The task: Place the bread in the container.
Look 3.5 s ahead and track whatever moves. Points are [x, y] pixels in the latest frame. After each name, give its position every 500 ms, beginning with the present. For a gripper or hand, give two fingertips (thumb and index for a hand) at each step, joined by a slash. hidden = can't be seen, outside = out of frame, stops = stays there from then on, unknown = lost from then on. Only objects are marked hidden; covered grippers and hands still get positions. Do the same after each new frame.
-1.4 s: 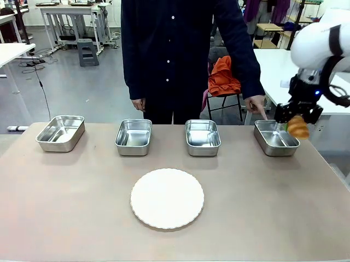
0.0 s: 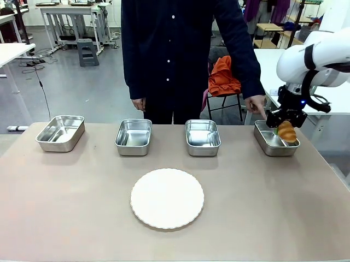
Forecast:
golden croissant: [287, 132] [282, 131] [277, 134] [272, 139] stops
hand on the right: [251, 111]/[266, 120] [251, 111]/[266, 119] [251, 111]/[265, 119] [247, 111]/[261, 119] [229, 110]/[237, 116] [211, 110]/[214, 114] [206, 108]/[207, 111] [199, 109]/[198, 112]
robot's right gripper: [283, 136]/[275, 136] [284, 134]/[267, 134] [283, 133]/[266, 133] [287, 129]/[267, 129] [286, 131]/[266, 130] [286, 127]/[266, 127] [287, 118]/[263, 119] [296, 149]/[267, 151]

